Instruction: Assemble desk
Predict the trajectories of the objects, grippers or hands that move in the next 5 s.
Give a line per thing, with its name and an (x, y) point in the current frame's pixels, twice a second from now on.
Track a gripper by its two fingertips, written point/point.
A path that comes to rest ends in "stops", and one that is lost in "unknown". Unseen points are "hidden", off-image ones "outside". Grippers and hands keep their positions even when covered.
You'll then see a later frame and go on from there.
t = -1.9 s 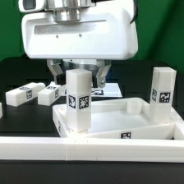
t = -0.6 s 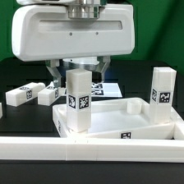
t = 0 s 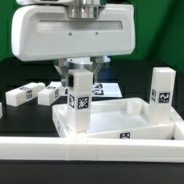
white desk leg: (80, 101) (78, 102) (81, 102) (84, 102) stops
white desk leg: (162, 96) (162, 95) (161, 94) (159, 92) (158, 91) (158, 91) (158, 91) (158, 91) (158, 91) (158, 91) (157, 90)
white desk top: (111, 121) (111, 120) (110, 119) (109, 118) (108, 118) stops
gripper: (71, 86)/(86, 84) (69, 85)/(86, 84) (71, 85)/(87, 86) (75, 85)/(86, 87) (68, 84)/(98, 88) (65, 88)/(104, 88) (65, 90)/(103, 87) (65, 90)/(99, 86) (75, 89)/(90, 88) (74, 89)/(91, 88) (77, 88)/(93, 89)

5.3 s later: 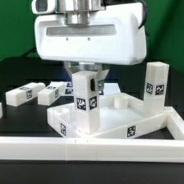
white desk leg: (87, 103) (87, 103) (87, 103) (87, 103) (87, 103) (88, 103) (89, 102) (90, 102) (93, 102) stops
white desk leg: (156, 89) (156, 89) (156, 89) (156, 89) (156, 89) (155, 88) (154, 88) (154, 87) (153, 86) stops
gripper: (80, 88)/(94, 90) (78, 88)/(96, 91) (70, 88)/(105, 90) (68, 89)/(107, 88) (67, 91)/(104, 87) (78, 90)/(93, 88) (77, 90)/(94, 89) (79, 89)/(97, 90) (84, 89)/(98, 91) (83, 88)/(102, 92) (79, 90)/(117, 91)

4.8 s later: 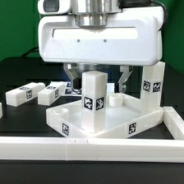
white desk leg: (94, 102) (94, 102) (94, 102) (93, 102) (85, 101) (81, 101) stops
white desk leg: (152, 86) (152, 86) (152, 86) (154, 87) (159, 91) (161, 93) stops
white desk top: (104, 115) (104, 115) (104, 115) (105, 115) (109, 117) (110, 118) stops
gripper: (80, 89)/(114, 92) (78, 91)/(117, 90) (78, 93)/(113, 88) (84, 92)/(105, 89) (78, 91)/(95, 89) (71, 89)/(89, 89) (66, 70)/(104, 70) (70, 69)/(107, 69) (70, 69)/(107, 69) (79, 74)/(111, 76) (79, 76)/(111, 77)

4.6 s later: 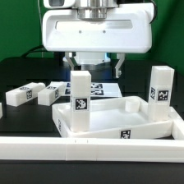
white desk leg: (80, 102) (80, 102) (80, 102) (80, 102) (80, 102) (80, 102) (81, 102) (84, 103) (85, 103) (97, 103) (124, 102)
white desk leg: (161, 94) (161, 94) (161, 94) (161, 94) (161, 94) (161, 94) (161, 93) (158, 92) (155, 90) (154, 86) (153, 81)
white desk top: (111, 119) (111, 119) (111, 119) (111, 119) (111, 119) (111, 119) (110, 119) (108, 118) (105, 117) (105, 116) (112, 115)
gripper: (79, 75)/(112, 77) (78, 76)/(109, 78) (79, 78)/(106, 81) (84, 85)/(99, 91) (83, 88)/(97, 94) (83, 103)/(97, 112) (86, 108)/(92, 112) (84, 109)/(85, 110) (80, 108)/(81, 109) (79, 108)/(80, 109) (81, 111)/(83, 111)

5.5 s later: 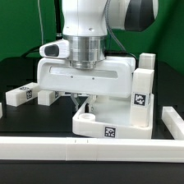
white desk leg: (142, 98) (156, 94) (158, 90) (155, 86) (154, 85) (145, 82) (135, 79) (133, 78) hidden hidden hidden
white desk leg: (145, 77) hidden hidden hidden hidden hidden hidden (64, 75) (68, 78) (72, 81) (77, 84)
white desk top: (115, 114) (122, 112) (119, 111) (113, 111) (110, 110) (103, 110) (95, 108) (96, 111) (106, 116) (112, 120) (119, 122)
gripper: (82, 112)/(85, 112) (86, 113)/(89, 113) (86, 115)/(89, 115) (84, 115)/(87, 115) (86, 116)/(88, 116) (86, 117)/(88, 116) (98, 120)/(99, 119) (104, 122)/(104, 121) (111, 128)/(111, 127) (124, 136)/(123, 135) (131, 137)/(130, 135)

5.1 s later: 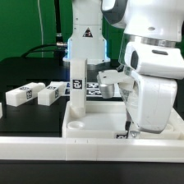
gripper: (131, 136)/(131, 134) (120, 124)/(116, 110) (100, 106)/(99, 94) (90, 106)/(97, 95) (78, 102)/(100, 96) (60, 91)/(93, 89) (40, 86)/(76, 88) (4, 82)/(37, 82) (3, 84)/(36, 84) (12, 87)/(39, 87) (15, 88)/(40, 88)

